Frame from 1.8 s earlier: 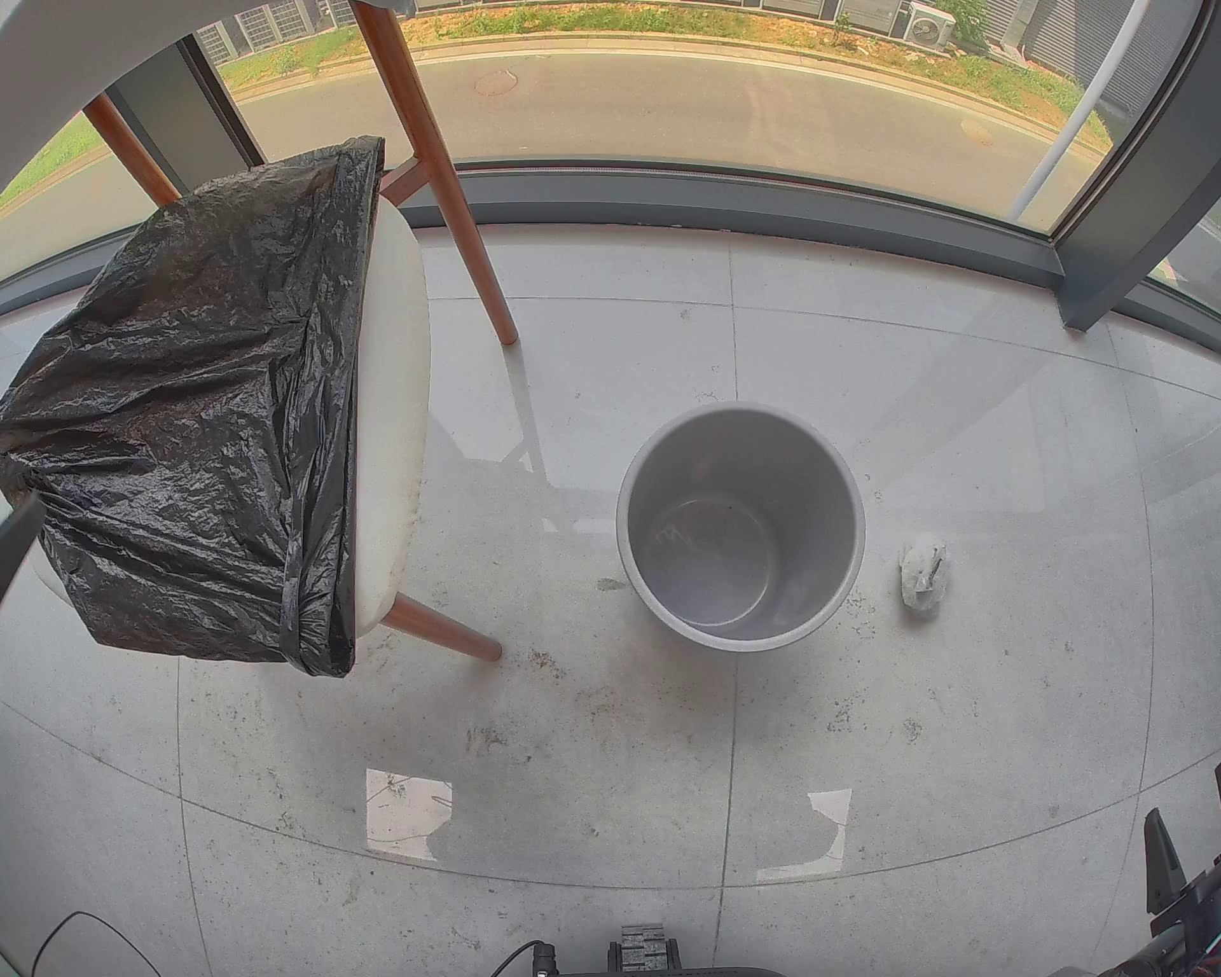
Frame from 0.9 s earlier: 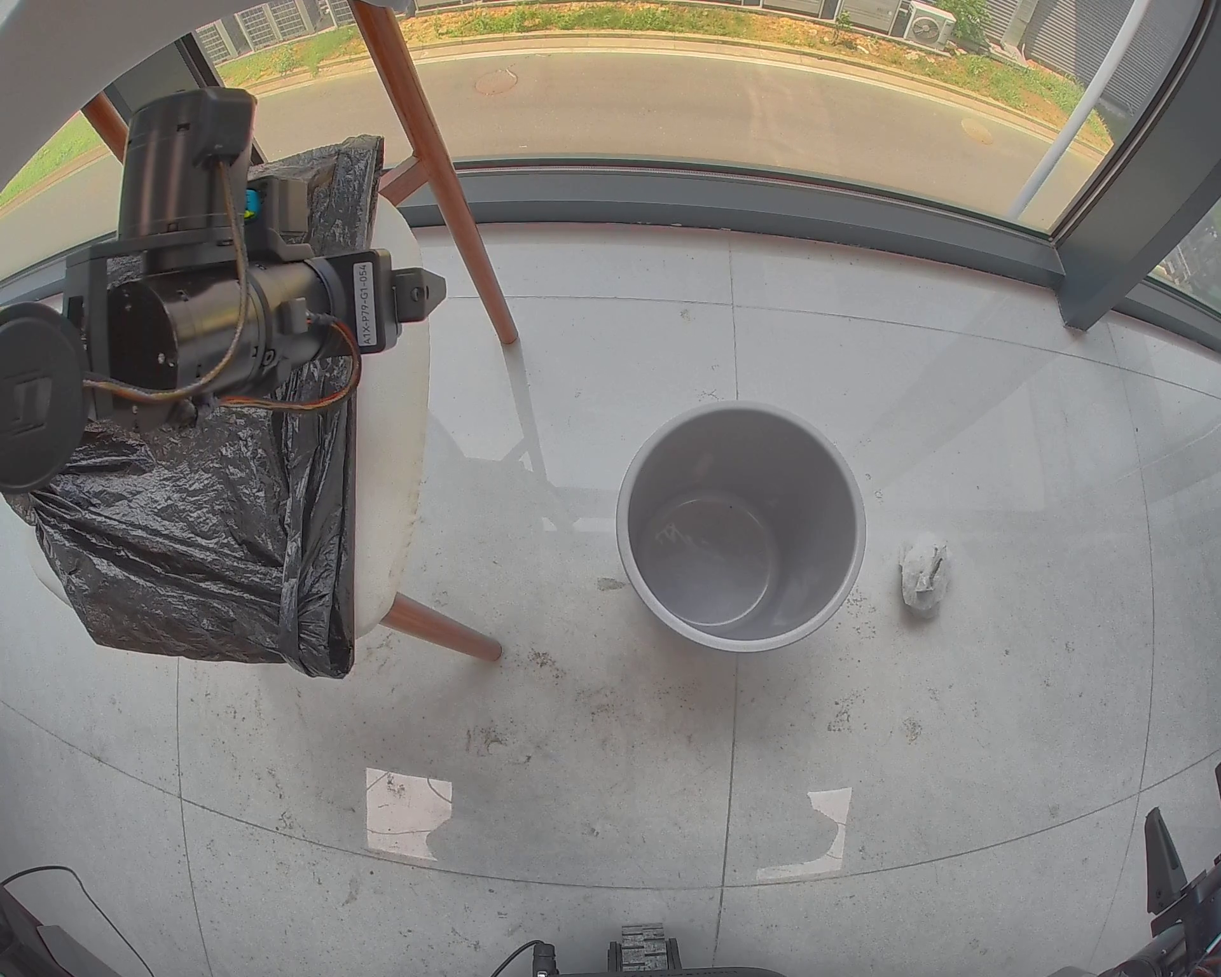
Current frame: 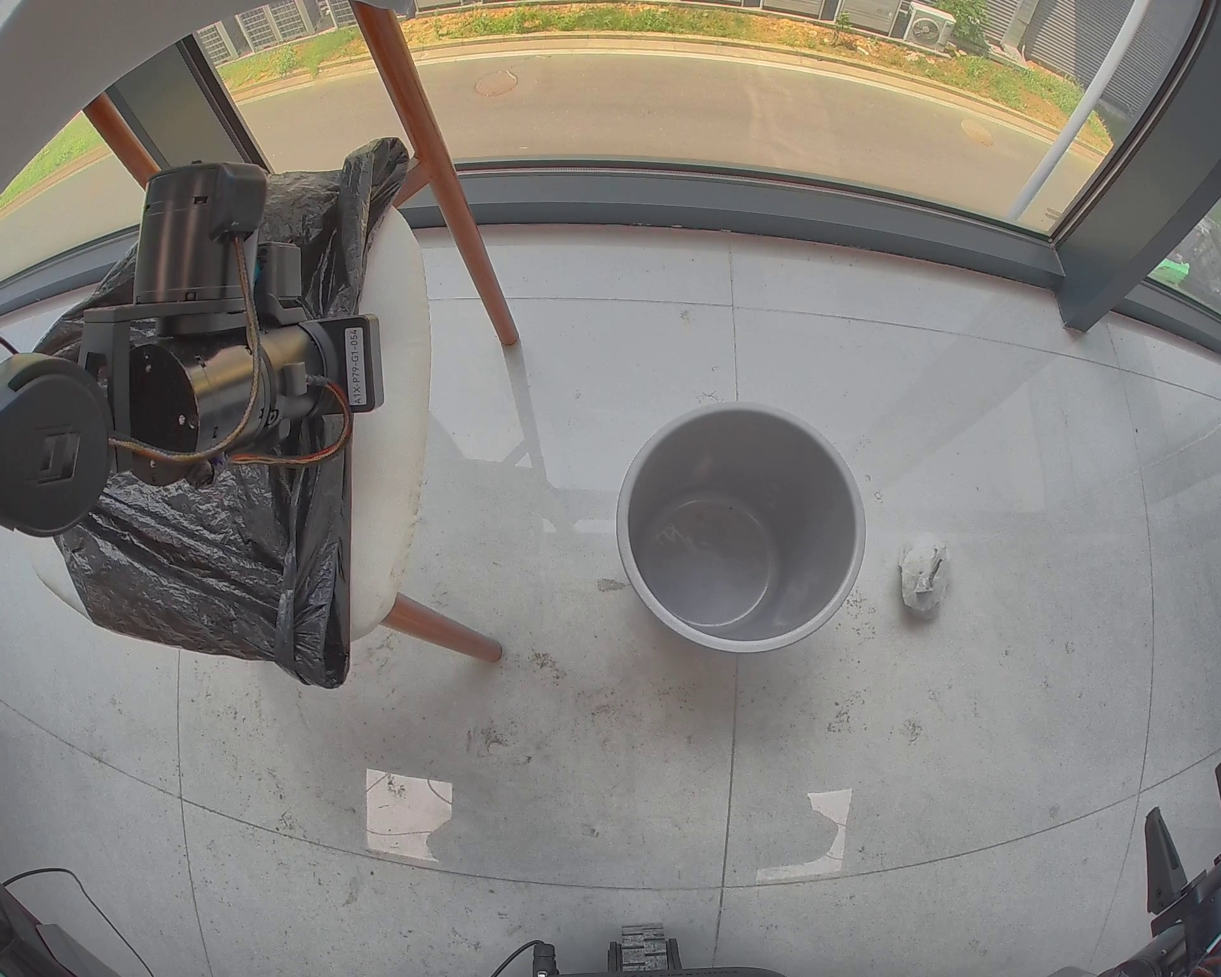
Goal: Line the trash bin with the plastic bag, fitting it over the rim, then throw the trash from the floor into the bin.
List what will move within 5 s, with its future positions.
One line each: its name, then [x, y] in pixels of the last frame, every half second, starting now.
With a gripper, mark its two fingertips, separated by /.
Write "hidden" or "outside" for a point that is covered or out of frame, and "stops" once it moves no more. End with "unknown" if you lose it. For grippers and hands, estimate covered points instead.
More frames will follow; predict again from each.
black plastic bag: [221, 427] [198, 439] [171, 477] [155, 495] [193, 483] [264, 460] [342, 445] [451, 456] [559, 467] [550, 505] [498, 510]
crumpled white paper: [923, 576] [923, 576] [923, 576] [922, 579] [892, 584] [844, 592] [805, 597] stops
robot's left gripper: [345, 373]/[361, 371] [318, 358]/[331, 354] [255, 406]/[260, 400] [218, 381]/[218, 372] [240, 361]/[237, 352] [329, 348]/[322, 338] [460, 237]/[456, 226] [547, 210]/[545, 198] [628, 256]/[628, 245] [533, 296]/[533, 289] [428, 346]/[427, 343]

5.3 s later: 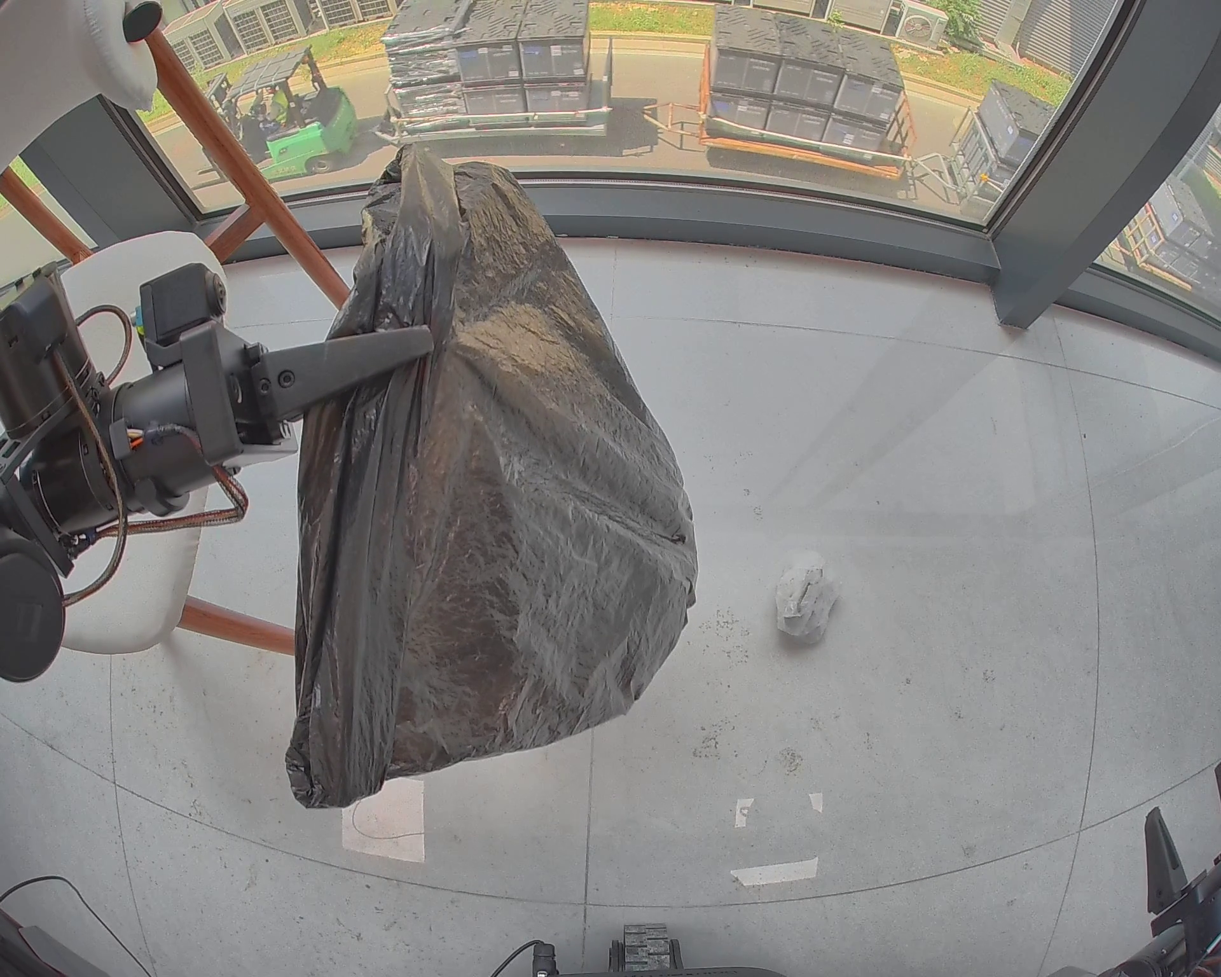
black plastic bag: [483, 496] [440, 472] [382, 484] [389, 493] [439, 504] [488, 515] [506, 525] [524, 536] [538, 545] stops
robot's left gripper: [423, 337]/[423, 334] [382, 293]/[382, 289] [320, 321]/[319, 318] [393, 387]/[393, 386] [483, 419]/[488, 419] [497, 430]/[503, 433] [560, 458]/[567, 463] [561, 546]/[565, 554] [571, 577]/[575, 586] stops
robot's right gripper: [1154, 810]/[1218, 770] [1154, 811]/[1218, 771] [1154, 811]/[1217, 771] [1154, 810]/[1217, 771] [1154, 811]/[1217, 771] [1153, 812]/[1217, 771] [1200, 747]/outside [1093, 562]/[1109, 601] [829, 470]/[905, 523] [697, 472]/[797, 500] [637, 471]/[741, 495]

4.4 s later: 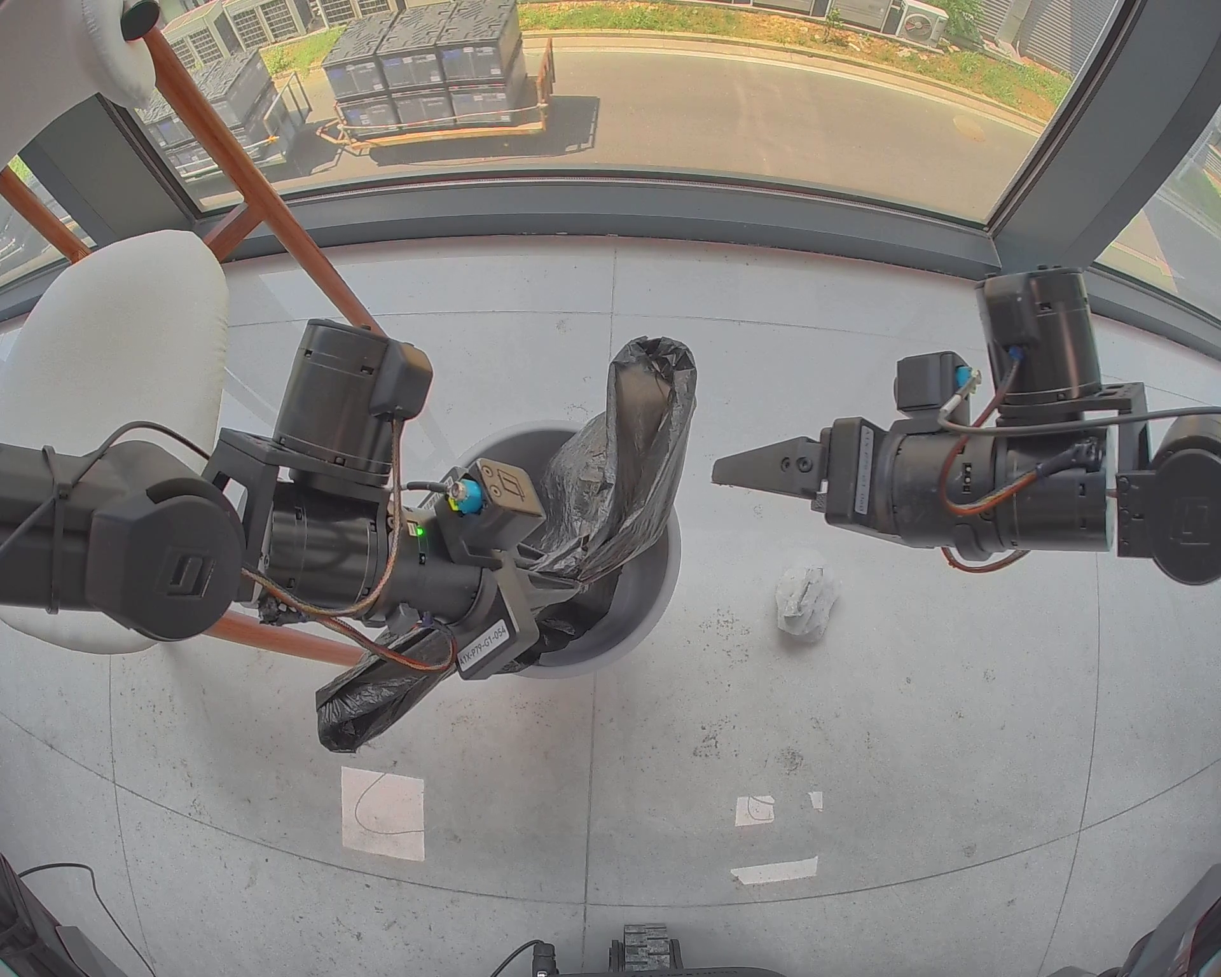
black plastic bag: [538, 548] [538, 552] [538, 556] [544, 559] [558, 565] [583, 562] [595, 560] stops
robot's left gripper: [569, 579]/[573, 588] [569, 580]/[573, 588] [578, 569]/[583, 578] [580, 575]/[585, 583] [600, 592]/[606, 599] [602, 580]/[636, 624] [565, 547]/[647, 632] [602, 574]/[680, 659] [620, 606]/[625, 610] [586, 547]/[590, 551] [614, 585]/[666, 631]
robot's right gripper: [715, 476]/[812, 504] [640, 468]/[745, 493] [632, 484]/[734, 505] [670, 491]/[678, 493] [662, 454]/[666, 455] [692, 465]/[696, 466] [708, 490]/[712, 490] stops

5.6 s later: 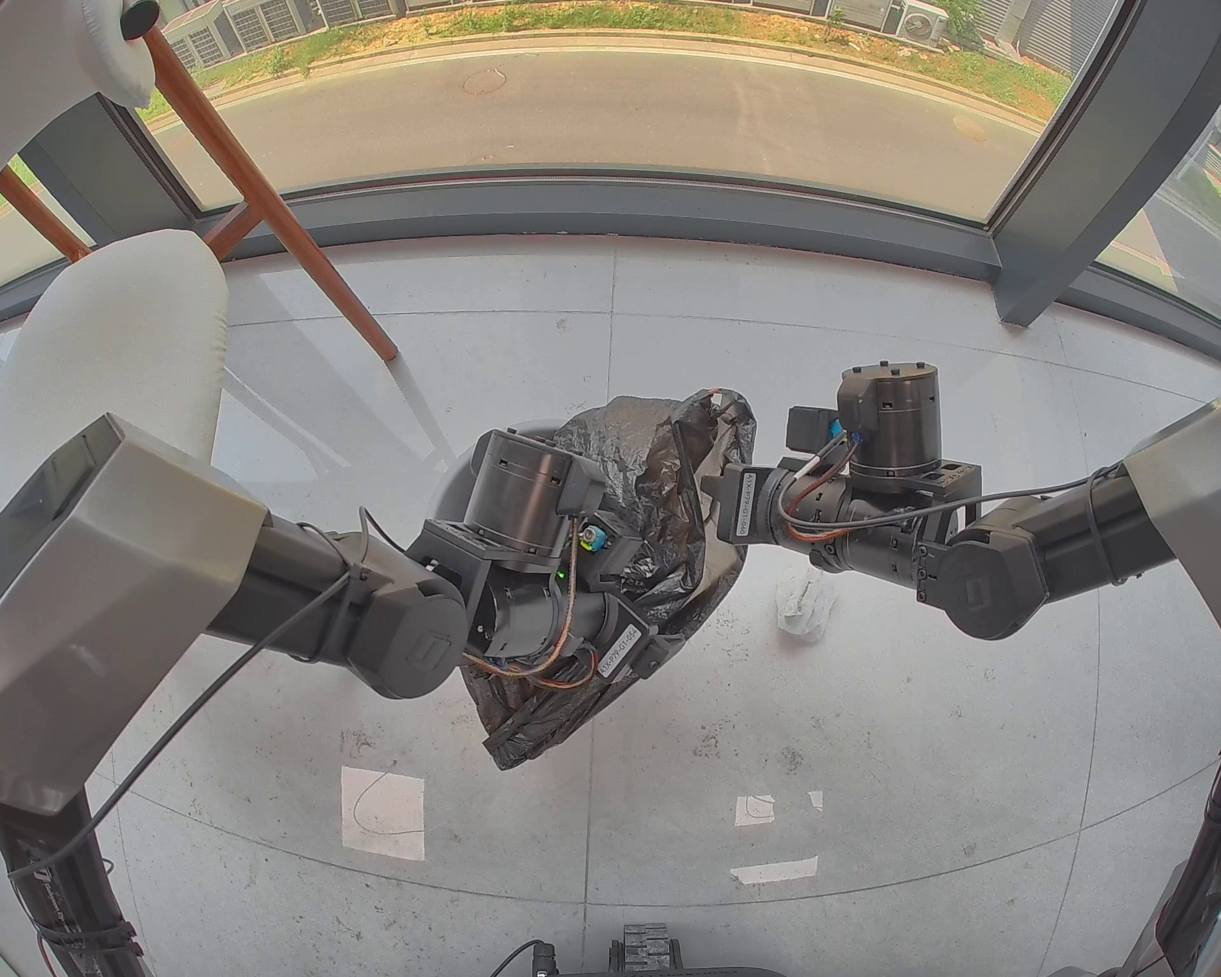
black plastic bag: [603, 561] [605, 561] [612, 555] [599, 542] [574, 533] [565, 525] [558, 518] [553, 512] [551, 510] [551, 508] [561, 510]
robot's left gripper: [593, 566]/[675, 640] [583, 558]/[669, 626] [624, 593]/[638, 604] [597, 546]/[602, 549] [540, 520]/[546, 522] [474, 481]/[480, 483] [471, 440]/[477, 441] stops
robot's right gripper: [704, 485]/[708, 485] [707, 488]/[711, 488] [716, 482]/[720, 482] [721, 483]/[725, 483] [740, 474]/[743, 475] [748, 471]/[751, 471] [730, 489]/[756, 487] [652, 549]/[733, 566] [584, 575]/[670, 616] [553, 548]/[634, 601] [584, 548]/[593, 554]

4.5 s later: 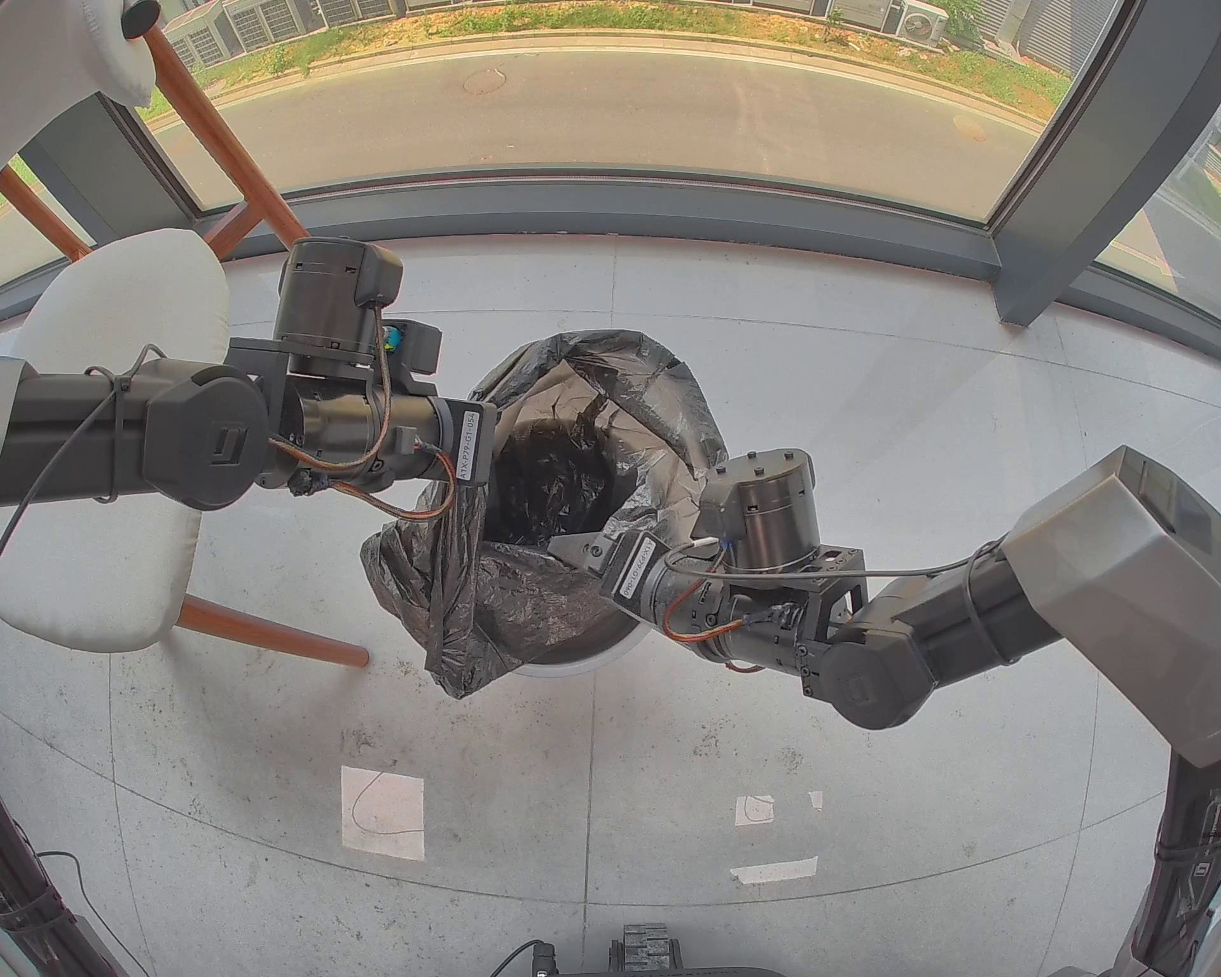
black plastic bag: [551, 508] [561, 510] [562, 516] [552, 528] [541, 540] [535, 548] stops
robot's left gripper: [482, 438]/[487, 439] [481, 439]/[486, 440] [470, 464]/[475, 465] [433, 490]/[438, 492] [405, 463]/[410, 464] [355, 465]/[446, 493] [318, 469]/[403, 501] [317, 478]/[399, 507] [323, 470]/[407, 499] [373, 462]/[472, 485] [368, 453]/[468, 471]
robot's right gripper: [553, 548]/[634, 601] [584, 548]/[593, 554] [686, 584]/[690, 586] [714, 607]/[730, 612] [679, 553]/[766, 588] [744, 493]/[826, 540] [875, 529]/[944, 578] [904, 519]/[968, 571] [911, 527]/[974, 579] [926, 545]/[991, 584] [889, 541]/[959, 548]

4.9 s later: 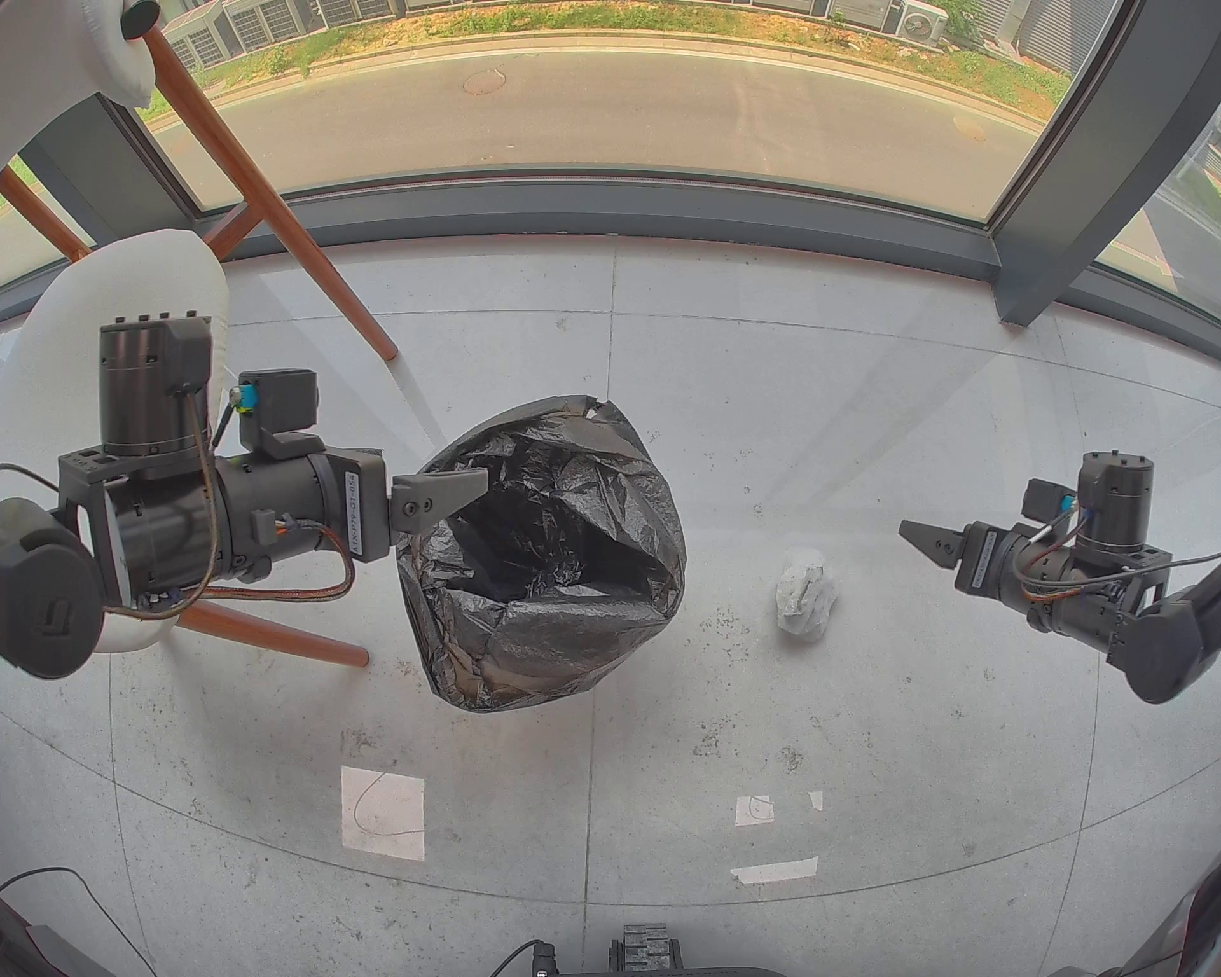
black plastic bag: [538, 553] [538, 553] [538, 553] [538, 540] [537, 499] [537, 462] [538, 454] stops
crumpled white paper: [805, 597] [805, 597] [805, 597] [804, 588] [802, 558] [799, 533] [798, 528] [810, 451] [753, 403] [644, 408] [534, 412]
robot's left gripper: [381, 460]/[481, 479] [293, 416]/[384, 410] [281, 435]/[370, 428] [282, 465]/[366, 447] [297, 430]/[379, 402] [291, 422]/[380, 407] [284, 430]/[373, 414] [282, 425]/[371, 411] [270, 421]/[359, 409] [251, 419]/[339, 410] [250, 428]/[338, 420]
robot's right gripper: [903, 530]/[971, 547] [850, 530]/[919, 533] [829, 511]/[897, 515] [813, 493]/[879, 499] [807, 491]/[873, 496] [773, 498]/[840, 499] [786, 511]/[806, 509] [808, 451]/[814, 451] [688, 331]/[696, 332] [514, 231]/[525, 231] [471, 178]/[576, 187]

